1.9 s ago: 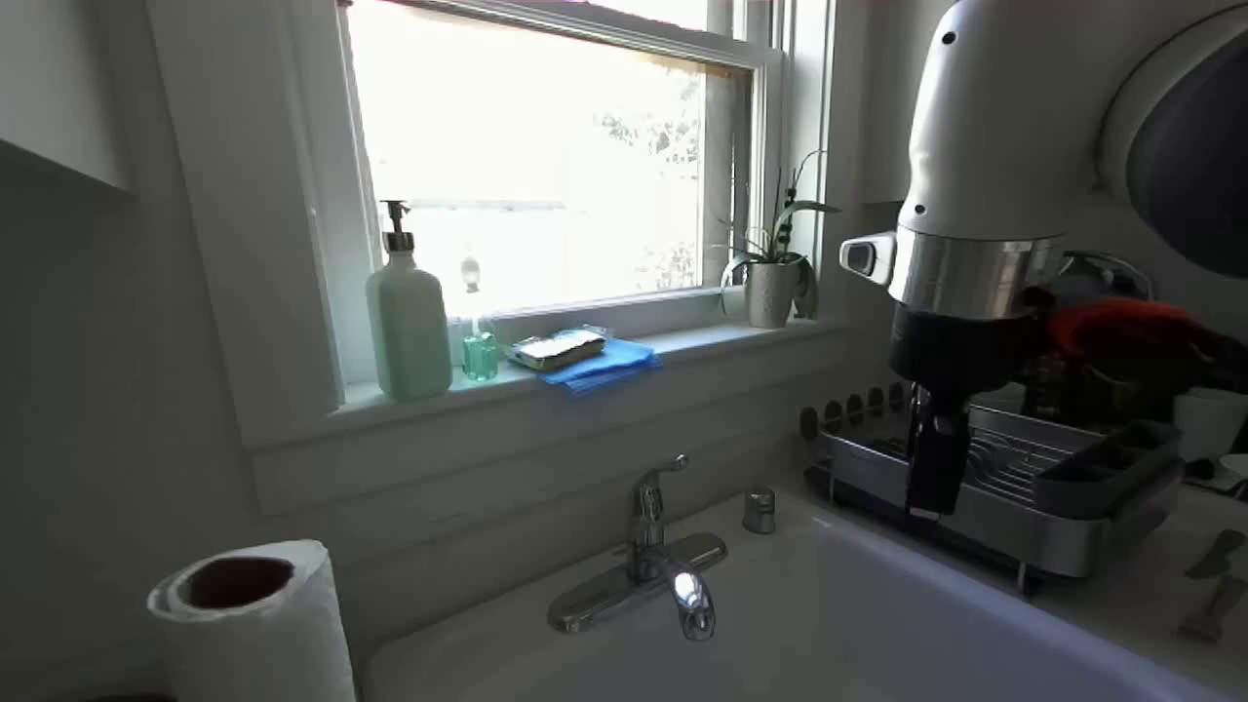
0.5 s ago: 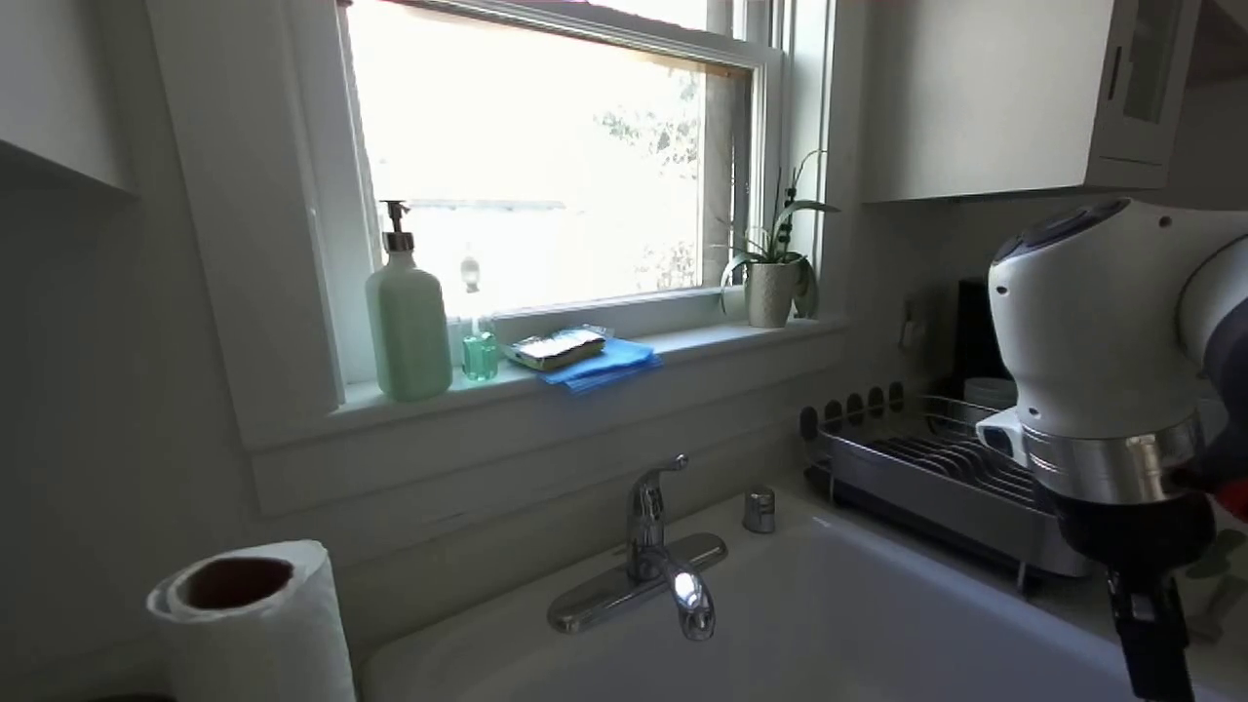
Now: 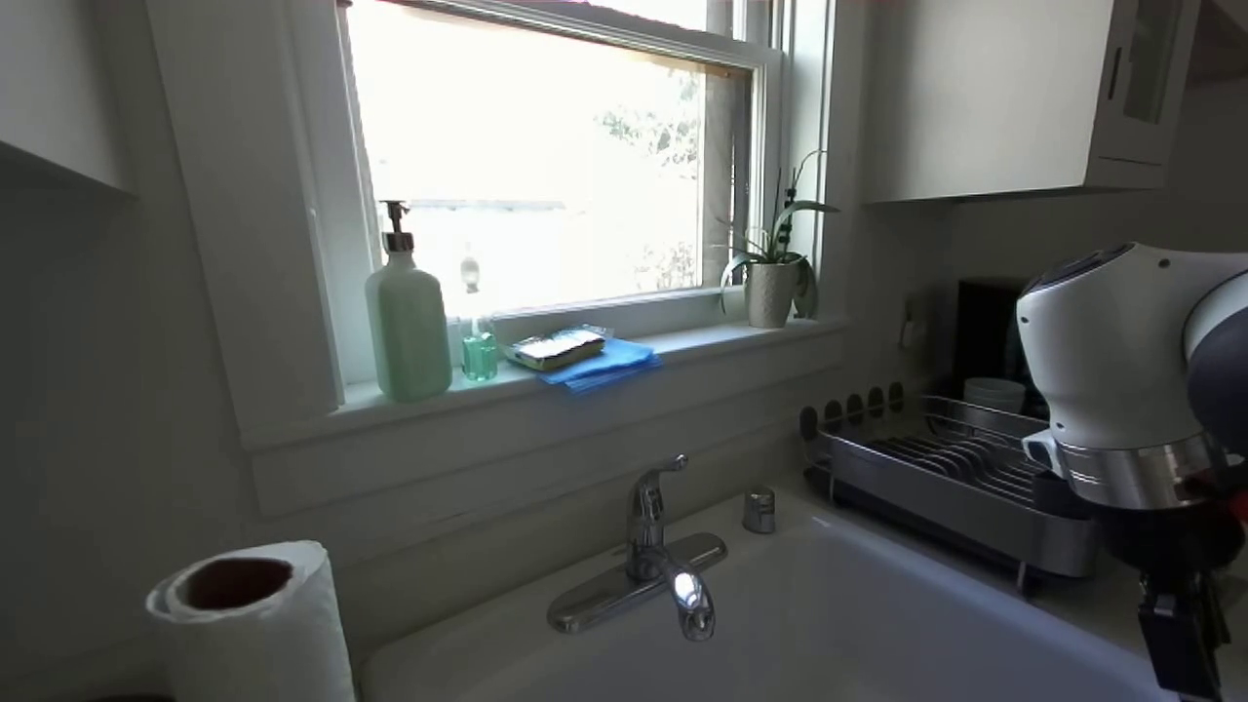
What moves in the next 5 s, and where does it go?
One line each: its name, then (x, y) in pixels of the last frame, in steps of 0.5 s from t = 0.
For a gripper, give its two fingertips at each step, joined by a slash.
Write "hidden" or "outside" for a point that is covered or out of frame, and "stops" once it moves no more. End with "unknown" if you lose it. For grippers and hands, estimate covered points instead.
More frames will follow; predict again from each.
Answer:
gripper: (1214, 640)/outside (1242, 649)/outside outside (1243, 599)/(1239, 672) (1246, 604)/(1243, 677) outside outside outside outside outside outside

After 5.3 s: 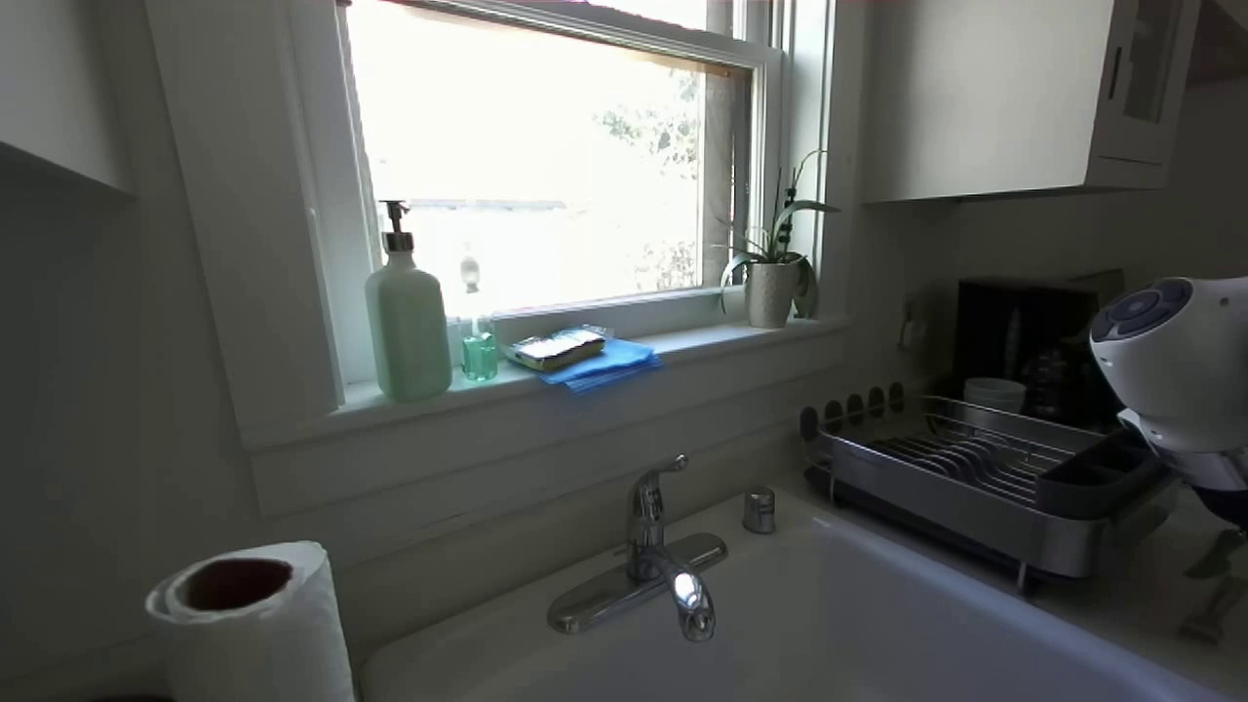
metal spoon: hidden hidden (1232, 452) (1221, 430) (1187, 411) (1134, 405) (1102, 414) (1099, 435) (1100, 450) hidden hidden
gripper: outside outside (1243, 469)/(1242, 472) (1229, 430)/(1228, 432) (1198, 406)/(1198, 408) (1139, 398)/(1138, 400) (1101, 404)/(1101, 405) (1105, 436)/(1105, 438) (1102, 461)/(1102, 463) (1080, 462)/(1077, 470) (1111, 446)/(1101, 467)

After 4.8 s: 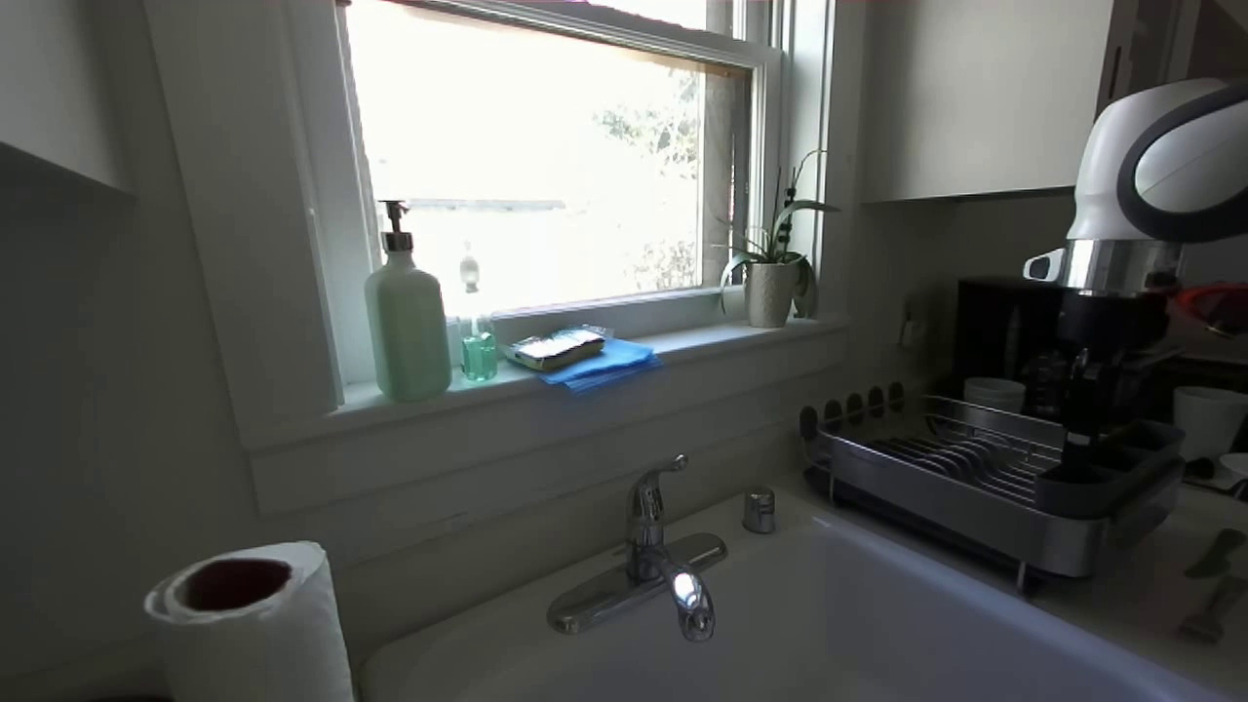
gripper: (1086, 448)/(1077, 463) (1168, 454)/(1158, 488) (1219, 490)/(1205, 543) (1189, 519)/(1164, 570) (1194, 555)/(1171, 607) (1211, 586)/(1192, 643) (1215, 607)/(1202, 650) (1201, 613)/(1192, 637) (1183, 618)/(1179, 627) (1186, 610)/(1183, 617) (1240, 579)/(1237, 586)

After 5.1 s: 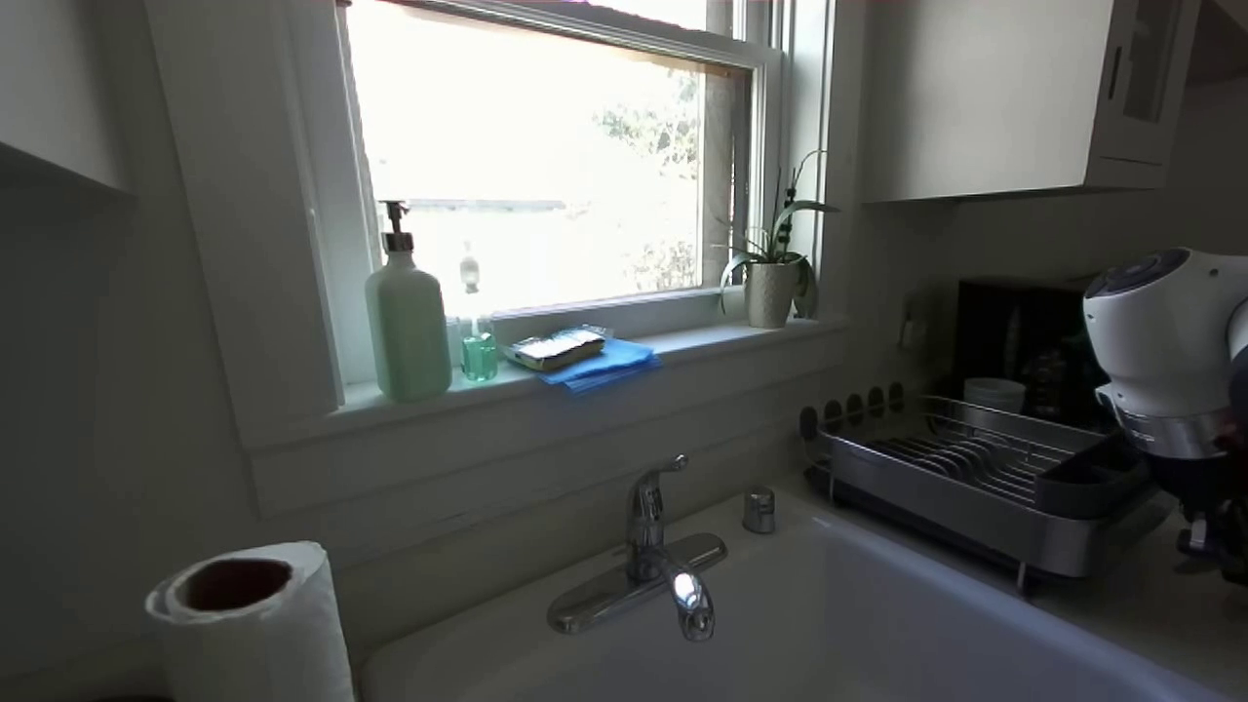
metal fork: (1234, 593) (1238, 597) (1238, 597) hidden hidden hidden hidden hidden hidden (1209, 603) (1208, 593)
gripper: (1245, 573)/(1242, 579) outside (1240, 546)/(1228, 597) (1240, 537)/(1244, 617) outside outside/(1236, 628) outside/(1225, 625) (1227, 584)/(1218, 608) (1222, 591)/(1217, 604) (1225, 591)/(1219, 611) (1224, 592)/(1223, 596)

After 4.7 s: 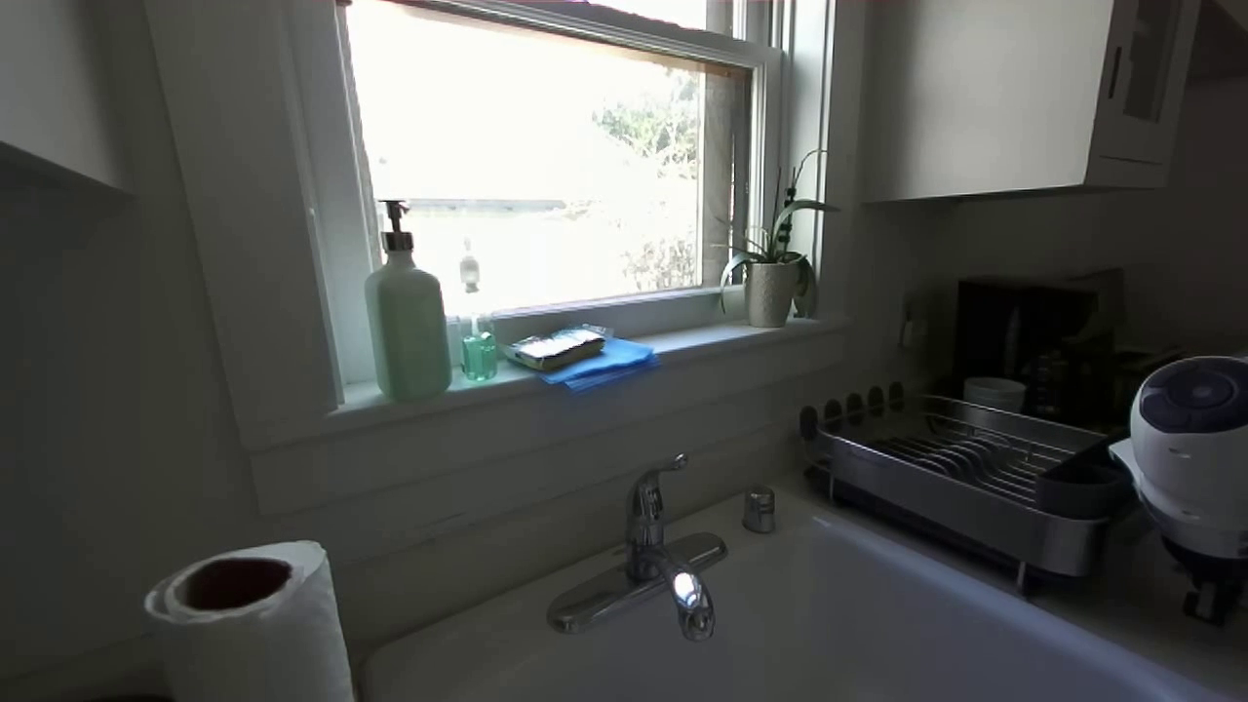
metal fork: (1209, 603) (1207, 588) (1206, 558) (1206, 527) (1219, 497) (1238, 464) hidden hidden hidden (1181, 347) (1157, 352)
gripper: (1224, 598)/(1222, 605) (1224, 585)/(1223, 588) (1215, 542)/(1214, 545) (1207, 516)/(1207, 519) (1214, 481)/(1214, 484) (1243, 451)/(1243, 454) outside outside (1226, 335)/(1226, 338) (1168, 345)/(1168, 347) (1150, 351)/(1150, 353)

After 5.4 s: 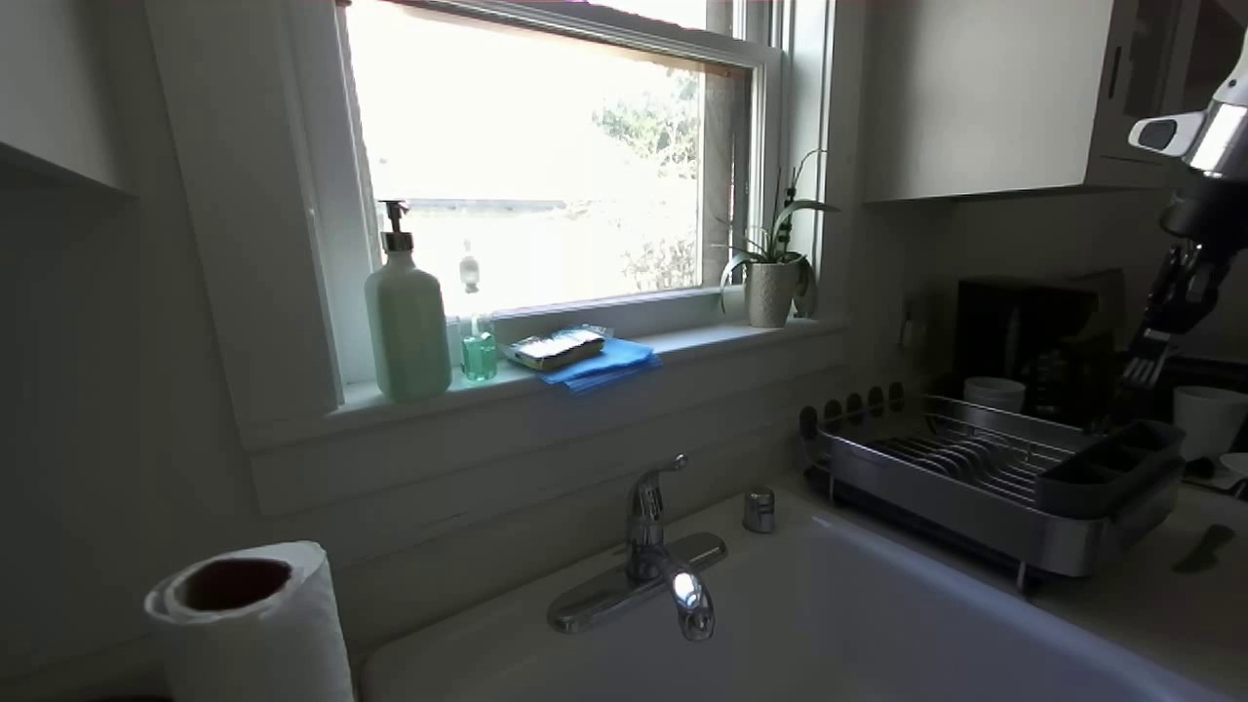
metal fork: (1151, 355) (1151, 355) (1160, 347) (1162, 353) (1160, 369) (1157, 385) (1117, 425) (1084, 456) stops
gripper: (1143, 354)/(1143, 355) (1146, 354)/(1146, 356) (1154, 338)/(1154, 339) (1164, 347)/(1164, 349) (1167, 361)/(1167, 363) (1155, 378)/(1155, 380) (1137, 402)/(1136, 405) (1140, 395)/(1134, 414) (1236, 421)/(1218, 458) outside outside

